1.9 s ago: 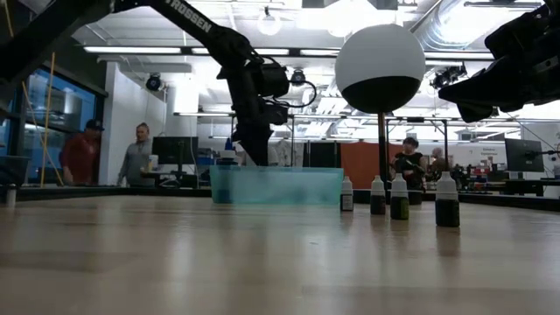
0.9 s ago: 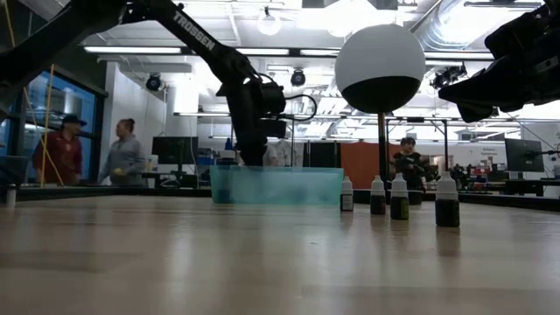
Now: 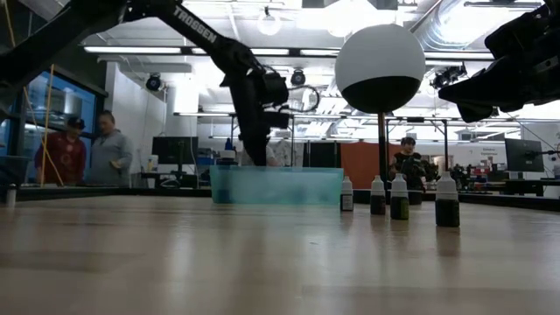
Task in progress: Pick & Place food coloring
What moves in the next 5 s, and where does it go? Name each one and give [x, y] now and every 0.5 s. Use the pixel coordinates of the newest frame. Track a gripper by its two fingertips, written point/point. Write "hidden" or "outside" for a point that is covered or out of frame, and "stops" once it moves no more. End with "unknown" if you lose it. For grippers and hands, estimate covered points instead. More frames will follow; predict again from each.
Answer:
robot's left gripper: [263, 171]/[264, 172] [264, 126]/[269, 123] [269, 76]/[275, 69] [259, 24]/[265, 15] [298, 37]/[301, 24] [346, 79]/[348, 65] [347, 113]/[351, 107] [346, 156]/[350, 157] [345, 176]/[348, 178] [344, 184]/[347, 187] [345, 190]/[349, 193]

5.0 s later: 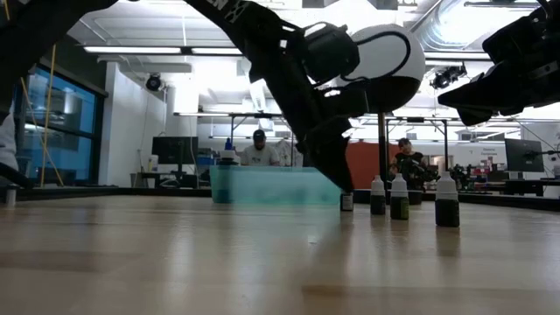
small dropper bottle with white label: [347, 194] [347, 194] [347, 194] [347, 194] [328, 156] [292, 101] [286, 110] [283, 150] [285, 158] [283, 158] [278, 158]
robot's left gripper: [345, 190]/[349, 193] [345, 191]/[349, 194] [345, 191]/[349, 194] [345, 192]/[347, 193] [327, 153]/[329, 154] [293, 101]/[295, 100] [282, 112]/[285, 111] [284, 150]/[286, 149] [284, 158]/[285, 157] [280, 159]/[281, 158] [276, 156]/[277, 155]

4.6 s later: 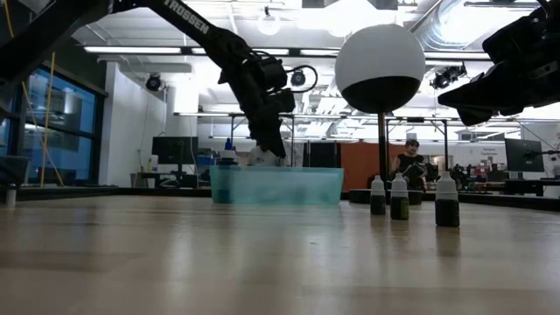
small dropper bottle with white label: [283, 158] [277, 157] [273, 165] [279, 171] hidden hidden hidden hidden hidden hidden hidden
robot's left gripper: [282, 157]/[283, 156] [278, 155]/[278, 154] [272, 164]/[271, 164] [281, 165]/[280, 165] [281, 173]/[280, 174] [281, 173]/[280, 174] [281, 173]/[280, 174] [280, 173]/[278, 175] [286, 133]/[286, 131] [279, 94]/[276, 82] [306, 22]/[304, 5]

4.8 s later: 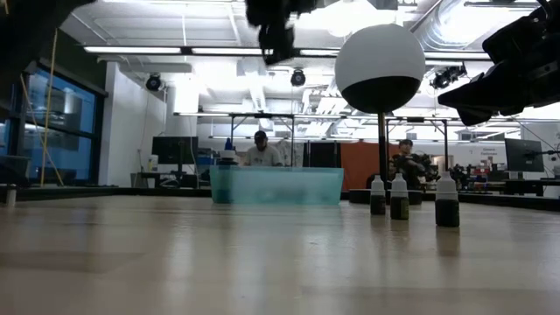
robot's left gripper: [286, 58]/[282, 44] outside outside outside [173, 71]/[173, 63] [162, 97]/[162, 89] [159, 106]/[157, 99] [152, 111]/[147, 103] [153, 116]/[150, 107] stops

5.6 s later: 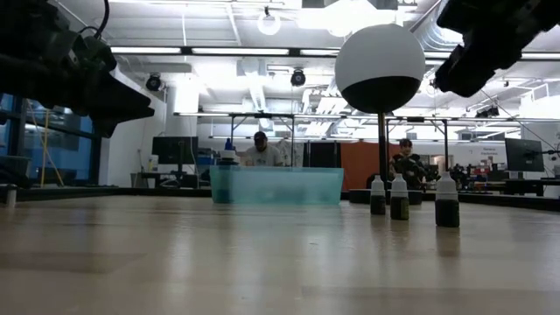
dark dropper bottle with white cap: [447, 200] [447, 200] [447, 200] [447, 200] [447, 200] [447, 200] [451, 195] [363, 83] [291, 57] [259, 120] [275, 144]
robot's right gripper: [443, 86]/[443, 86] [450, 94]/[441, 101] [481, 138]/[450, 148] [464, 189]/[437, 190] [456, 193]/[433, 193] [452, 194]/[439, 194] [453, 192]/[446, 193] [374, 68]/[372, 75] [290, 42]/[293, 45] [247, 124]/[250, 125] [274, 138]/[277, 139]

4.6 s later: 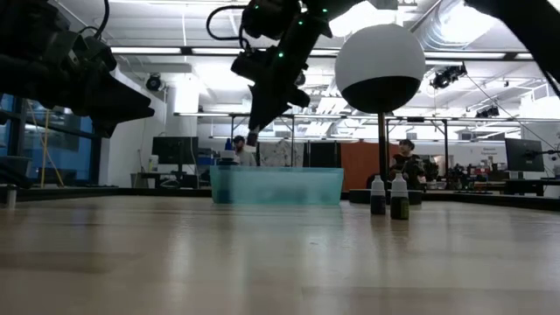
dark dropper bottle with white cap: [254, 134] [280, 147] [289, 181] [291, 189] stops
robot's right gripper: [252, 127]/[255, 128] [278, 144]/[281, 145] [286, 175]/[290, 175] [290, 180]/[294, 181] [287, 180]/[295, 182] [284, 175]/[292, 176] [270, 148]/[277, 150] [242, 69]/[248, 74] outside [369, 18]/[372, 28] [420, 119]/[416, 126]

